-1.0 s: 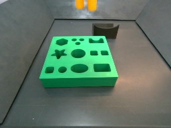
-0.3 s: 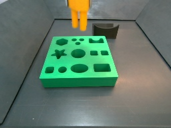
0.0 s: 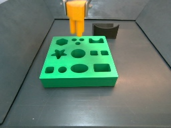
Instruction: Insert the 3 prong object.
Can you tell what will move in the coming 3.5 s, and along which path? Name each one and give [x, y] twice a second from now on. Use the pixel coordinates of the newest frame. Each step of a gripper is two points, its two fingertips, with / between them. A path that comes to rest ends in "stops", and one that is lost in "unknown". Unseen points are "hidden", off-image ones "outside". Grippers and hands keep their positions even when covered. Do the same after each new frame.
orange three-prong peg: [76, 16] [74, 24] [76, 27] [78, 27] [78, 27] [77, 29] [76, 31] [76, 33]
robot gripper: [66, 15]/[86, 17] [65, 23]/[83, 26] [67, 26]/[84, 29] [70, 25]/[85, 29] [70, 25]/[84, 30] [69, 27]/[83, 31] [68, 29]/[83, 34] [68, 32]/[82, 36]

